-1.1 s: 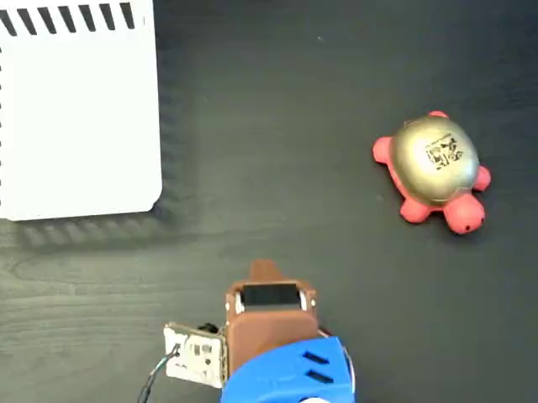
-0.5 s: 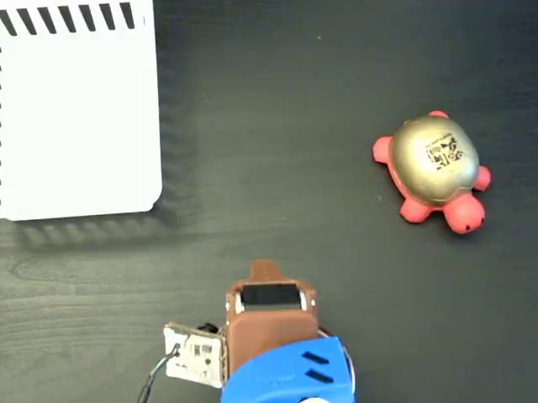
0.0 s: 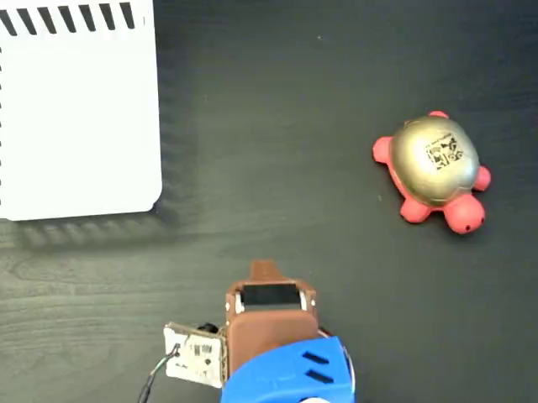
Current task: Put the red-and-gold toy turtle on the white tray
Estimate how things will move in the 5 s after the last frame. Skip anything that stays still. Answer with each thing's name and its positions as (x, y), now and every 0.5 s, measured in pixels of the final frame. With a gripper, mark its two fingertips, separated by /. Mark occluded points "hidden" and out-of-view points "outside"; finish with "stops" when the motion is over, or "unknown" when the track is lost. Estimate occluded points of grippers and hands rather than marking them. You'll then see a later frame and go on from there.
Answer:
red-and-gold toy turtle: (434, 169) (434, 169) (434, 169) (434, 169) (434, 169) (434, 169) (434, 169) (434, 169) (438, 162) (450, 145) (462, 127)
brown robot gripper: (264, 260)/(264, 266) (258, 244)/(258, 251) (333, 152)/(328, 163) (429, 139)/(407, 163) (467, 139)/(425, 177) (477, 128)/(415, 180) (481, 124)/(406, 182) (476, 131)/(404, 183) (477, 131)/(409, 177) (489, 113)/(420, 160) (502, 95)/(431, 144)

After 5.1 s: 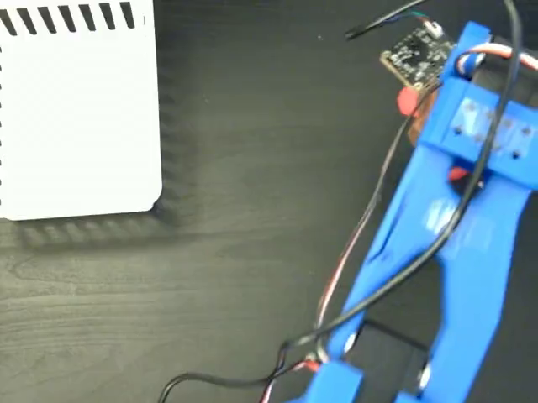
red-and-gold toy turtle: (465, 123) (258, 93) (51, 64) (51, 78) (65, 89) (62, 121) (62, 129) stops
brown robot gripper: (505, 91)/(434, 139) (275, 55)/(242, 122) (44, 20)/(51, 105) (41, 34)/(53, 119) (54, 44)/(65, 128) (45, 23)/(65, 131) (76, 13)/(94, 106) (118, 7)/(131, 73) (160, 0)/(168, 40) (235, 192)/(238, 211) (246, 253)/(247, 260)

